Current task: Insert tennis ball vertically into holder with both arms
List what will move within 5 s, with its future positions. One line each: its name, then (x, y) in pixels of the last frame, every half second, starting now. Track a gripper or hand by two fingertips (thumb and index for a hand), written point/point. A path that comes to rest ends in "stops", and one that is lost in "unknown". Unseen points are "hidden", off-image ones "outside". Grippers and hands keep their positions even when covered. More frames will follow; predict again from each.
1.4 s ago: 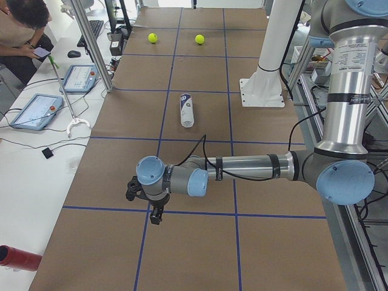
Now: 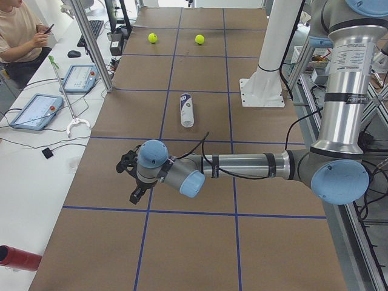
dark smartphone: (48, 30) (56, 31) (64, 33) (69, 35) stops
hand on the left: (46, 28)/(50, 32) (55, 30)/(59, 33) (63, 31)/(68, 35) (68, 33)/(72, 37) stops
hand on the right: (45, 33)/(49, 35) (57, 42)/(61, 42) (69, 52)/(73, 50) (75, 57)/(80, 54) (75, 57)/(80, 54) (75, 57)/(80, 54) (75, 57)/(80, 54) (75, 57)/(80, 54) (75, 57)/(80, 54) (74, 56)/(80, 54) (70, 49)/(75, 48)
robot's left gripper: (139, 201)/(152, 183) (123, 178)/(139, 163) (125, 138)/(142, 130) (132, 101)/(148, 95) (151, 85)/(166, 79) (165, 81)/(179, 77) (167, 84)/(181, 81) (171, 83)/(185, 81) (173, 85)/(188, 84) (173, 87)/(187, 87) (173, 89)/(187, 90)

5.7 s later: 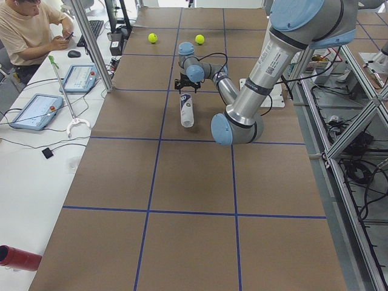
clear tennis ball can: (187, 110) (187, 110) (187, 110) (187, 110) (187, 110) (186, 110) (186, 109) (187, 96) (188, 85) (190, 78) hidden
hand on the right: (64, 38)/(69, 41) (50, 30)/(56, 29) (37, 22)/(43, 17) (33, 20)/(39, 14) (33, 19)/(38, 14) (47, 28)/(51, 27) (61, 38)/(64, 41) stops
robot's left gripper: (181, 94)/(195, 93) (182, 96)/(196, 95) (181, 97)/(195, 97) (180, 99)/(194, 98) (179, 102)/(192, 101) (179, 101)/(192, 100) (179, 101)/(191, 100) (180, 88)/(191, 88) (180, 69)/(191, 68) (180, 61)/(192, 59) (178, 53)/(190, 50)

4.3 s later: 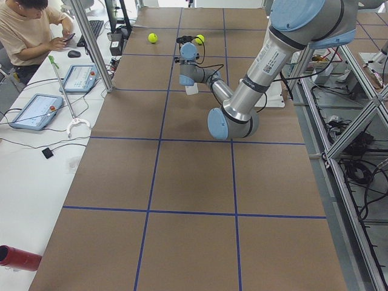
robot's left gripper: (180, 62)/(192, 61) (179, 55)/(191, 53) (177, 44)/(189, 42) (172, 45)/(184, 45) (176, 55)/(187, 55) (179, 57)/(191, 57) (180, 59)/(191, 59) (179, 60)/(191, 60) (177, 61)/(191, 60) (177, 62)/(191, 61) (177, 65)/(190, 64)

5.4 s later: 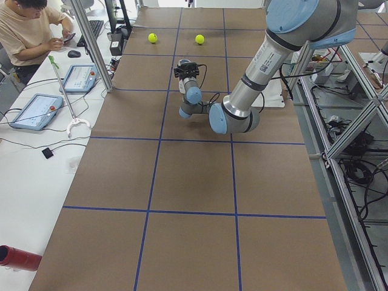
yellow tennis ball: (199, 39) (199, 39) (199, 39) (199, 39) (199, 39) (197, 38) (195, 37) (191, 39) (187, 42) (183, 45) (183, 49)
dark smartphone: (68, 38) (66, 35) (65, 31) (62, 30) (60, 32) (63, 34) (66, 36) stops
hand on the left: (64, 36)/(70, 40) (64, 32)/(69, 37) (63, 29)/(67, 34) (61, 26)/(62, 31) (58, 28)/(57, 32) (55, 34)/(57, 36) (53, 40)/(56, 41) stops
hand on the right: (61, 39)/(64, 42) (66, 46)/(70, 44) (71, 52)/(76, 47) (74, 56)/(80, 50) (74, 57)/(80, 52) stops
robot's right gripper: (190, 8)/(187, 3) (189, 8)/(187, 3) (194, 16)/(193, 12) (197, 35)/(197, 30) (199, 40)/(199, 35) (200, 42)/(200, 36) (197, 39)/(197, 36) (184, 35)/(184, 32) (177, 34)/(180, 32) (178, 44)/(183, 41) (180, 50)/(185, 46)

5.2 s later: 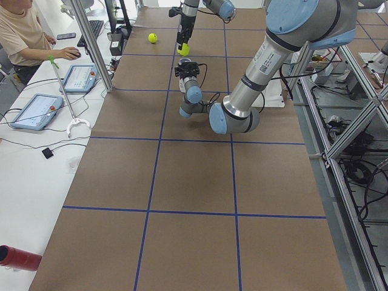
yellow tennis ball: (183, 50) (184, 65) (184, 80) (184, 88) stops
robot's right gripper: (181, 50)/(185, 47) (180, 50)/(186, 45) (180, 50)/(187, 45) (180, 49)/(186, 43) (176, 41)/(181, 35) (172, 27)/(175, 20) (163, 25)/(163, 19) (156, 27)/(156, 20) (154, 31)/(154, 25) (153, 37)/(153, 31) (154, 40)/(154, 33)

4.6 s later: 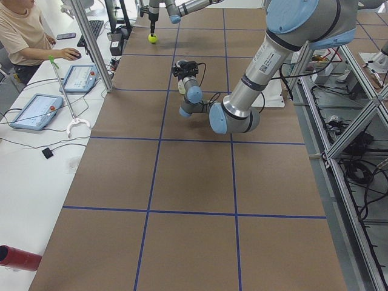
yellow tennis ball: (153, 38) (153, 38) (153, 37) (152, 33) (151, 28) (159, 32) (173, 42) (178, 56) (182, 72) (184, 82) (184, 82)
robot's right gripper: (153, 38)/(153, 32) (154, 40)/(154, 33) (154, 41)/(154, 35) (152, 39)/(152, 34) (151, 29)/(152, 25) (160, 31)/(162, 29) (172, 42)/(176, 40) (181, 50)/(185, 47) stops

